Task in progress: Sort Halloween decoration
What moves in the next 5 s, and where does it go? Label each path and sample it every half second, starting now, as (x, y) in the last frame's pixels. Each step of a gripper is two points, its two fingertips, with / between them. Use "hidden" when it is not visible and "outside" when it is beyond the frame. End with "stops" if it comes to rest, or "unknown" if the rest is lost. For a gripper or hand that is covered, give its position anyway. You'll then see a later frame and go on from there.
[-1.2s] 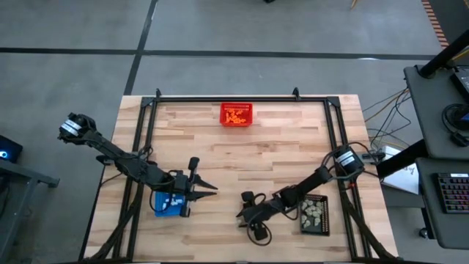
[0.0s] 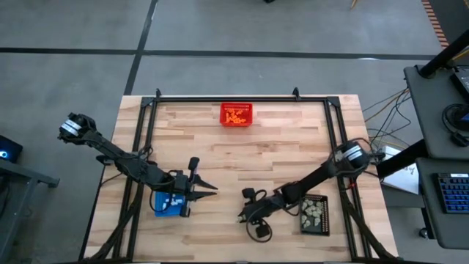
small pale skull decoration: (240, 219) hidden hidden hidden hidden (308, 212) stops
robot's left gripper: (217, 190)/(217, 193) (218, 190)/(217, 193) (218, 190)/(217, 193) (218, 190)/(217, 193) (218, 190)/(217, 193) (217, 174)/(217, 177) (205, 159)/(205, 162) (189, 153)/(189, 155) (185, 155)/(185, 157) stops
robot's right gripper: (239, 221)/(238, 218) (261, 209)/(261, 205) (299, 213)/(299, 209) (315, 212)/(316, 207) (303, 208)/(304, 199) (269, 191)/(269, 184) (262, 176)/(261, 170) (278, 168)/(278, 161) (291, 152)/(291, 146) (301, 151)/(301, 146) (300, 154)/(300, 149)

